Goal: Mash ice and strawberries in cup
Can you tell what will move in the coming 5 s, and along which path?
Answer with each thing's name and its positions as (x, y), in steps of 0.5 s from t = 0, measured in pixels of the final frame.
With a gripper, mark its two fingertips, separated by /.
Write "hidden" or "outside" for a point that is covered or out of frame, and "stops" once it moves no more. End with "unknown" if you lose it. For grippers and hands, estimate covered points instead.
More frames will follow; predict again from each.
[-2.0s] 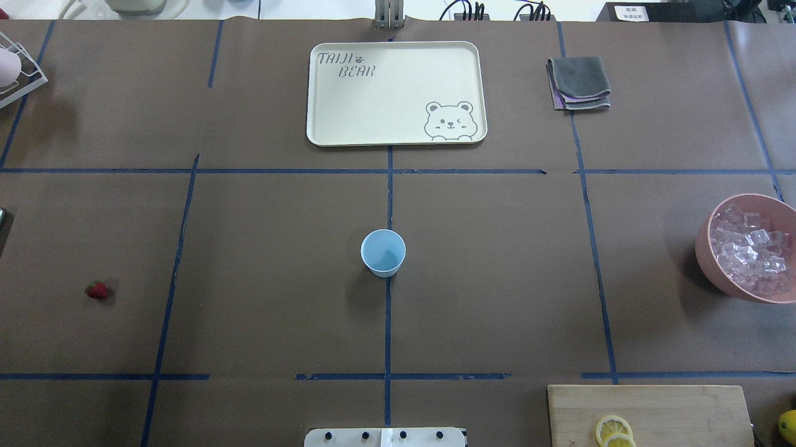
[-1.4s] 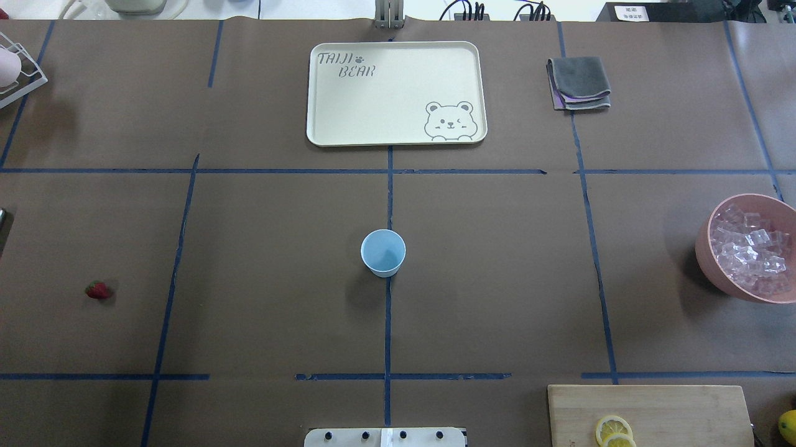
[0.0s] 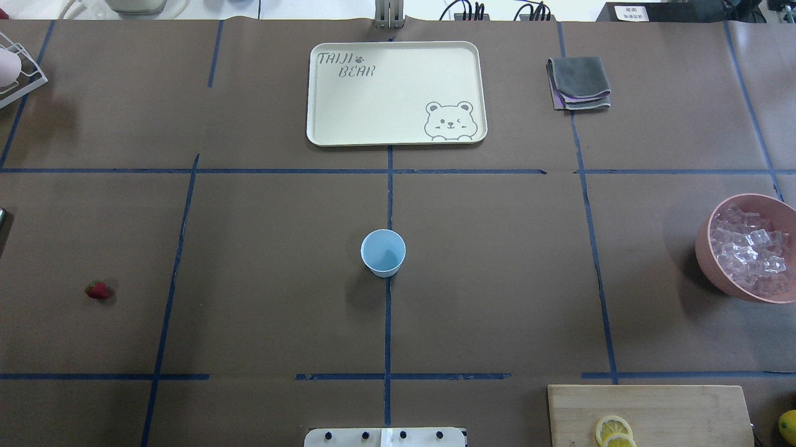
robot's right gripper: outside (787, 246)/outside (765, 262)/outside (758, 270)/(795, 253) (759, 274)/outside (760, 274)/(791, 262) (760, 273)/(788, 262) (758, 270)/(786, 260) (758, 269)/(783, 260) (761, 269)/(771, 266) (774, 267)/(784, 264)

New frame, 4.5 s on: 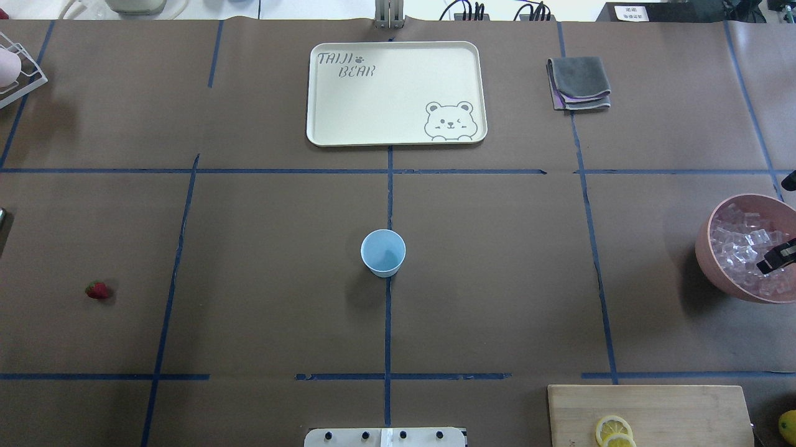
clear ice cube: (762, 268) (768, 267) (745, 247) (616, 222) (462, 244) (404, 260) (389, 262) stops
robot's right gripper: (761, 269)/(771, 266) (775, 267)/(785, 264) (743, 244)/(754, 243) (611, 213)/(623, 216) (445, 238)/(457, 243) (391, 260)/(403, 265) (383, 259)/(395, 264) (376, 253)/(388, 258) (368, 246)/(397, 259) (435, 212)/(481, 235) (602, 208)/(650, 227)

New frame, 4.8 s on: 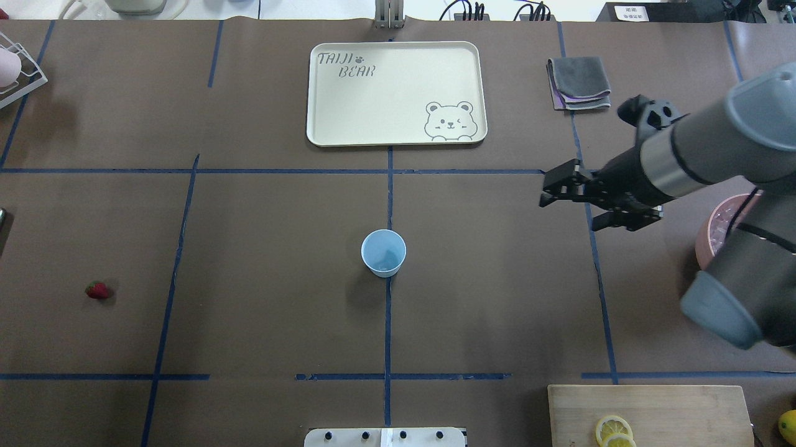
clear ice cube: hidden (744, 256) (744, 256) (744, 256) (744, 256) (744, 256) (744, 256) (743, 257) (744, 253) (748, 237) (650, 203)
robot's right gripper: (541, 203)/(588, 225) (685, 224)/(735, 238) (727, 244)/(776, 258) (734, 252)/(781, 266) (730, 249)/(772, 262) (728, 247)/(763, 258) (728, 247)/(760, 258) (728, 249)/(757, 258) (734, 251)/(746, 255) (740, 230)/(752, 235) (642, 193)/(654, 201)

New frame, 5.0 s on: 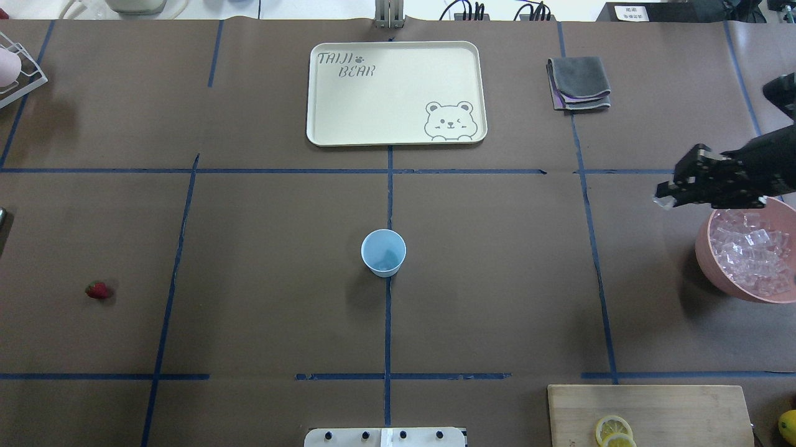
clear ice cube: (664, 201) (489, 226) (393, 249) (381, 258) stops
robot's right gripper: (656, 194)/(668, 201) (481, 218)/(493, 226) (380, 240)/(392, 249) (375, 252)/(387, 260) (370, 246)/(393, 261) (429, 214)/(456, 235) (609, 207)/(642, 225) (728, 225)/(780, 239) (754, 244)/outside (752, 247)/(794, 232) (745, 246)/(785, 231)

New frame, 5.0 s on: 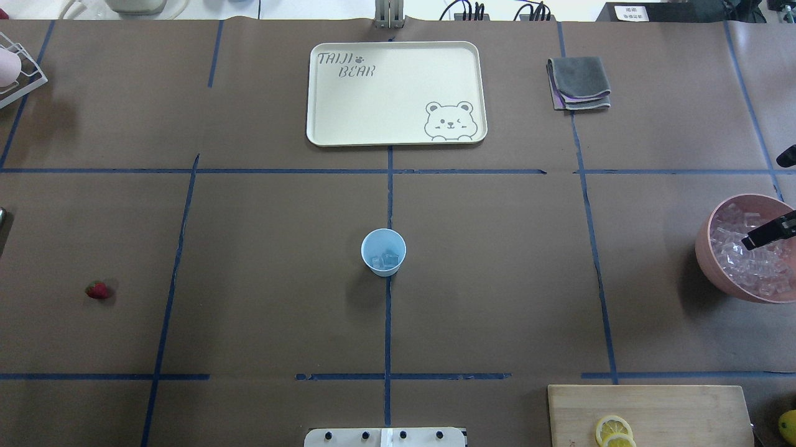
clear ice cube: (741, 248) (741, 248) (741, 248) (743, 246) (729, 233) (656, 210) (472, 240) (394, 255) (378, 260) (380, 258) (384, 256)
robot's right gripper: (746, 245)/(785, 231) (741, 251)/(779, 237) (738, 252)/(772, 239) (742, 247)/(756, 241) (743, 233)/(755, 229) (649, 201)/(662, 202) (455, 234)/(469, 240) (375, 256)/(389, 262) (371, 246)/(384, 252) (361, 249)/(393, 263) (405, 216)/(452, 241)

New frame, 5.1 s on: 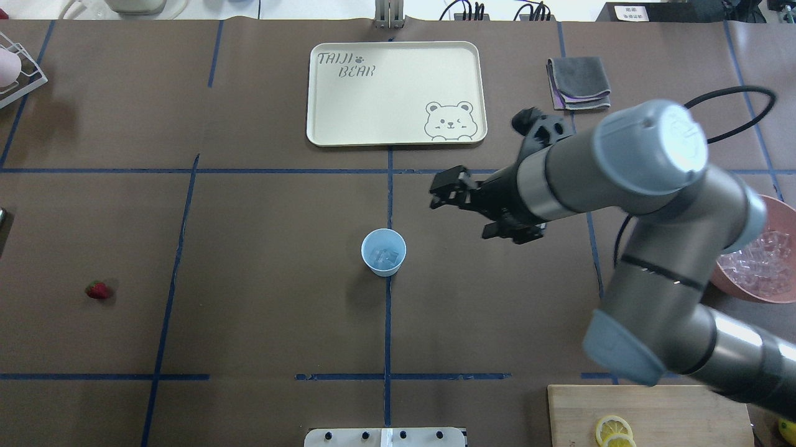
red strawberry: (99, 291) (99, 291) (99, 291) (99, 291) (99, 291) (99, 291) (99, 291) hidden hidden (295, 245) (340, 247)
robot's left gripper: outside outside/(2, 250) (22, 282)/(73, 278) (53, 283)/(103, 281) (69, 280)/(116, 279) (79, 281)/(124, 281) (87, 288)/(130, 289) (105, 292)/(123, 292) (145, 273)/(160, 273) (284, 246)/(299, 243) (361, 249)/(378, 245)
robot's right gripper: (437, 203)/(484, 230) (620, 160)/(665, 185) (676, 173)/(721, 193) (677, 174)/(722, 193) (677, 174)/(722, 193) (676, 174)/(721, 193) stops

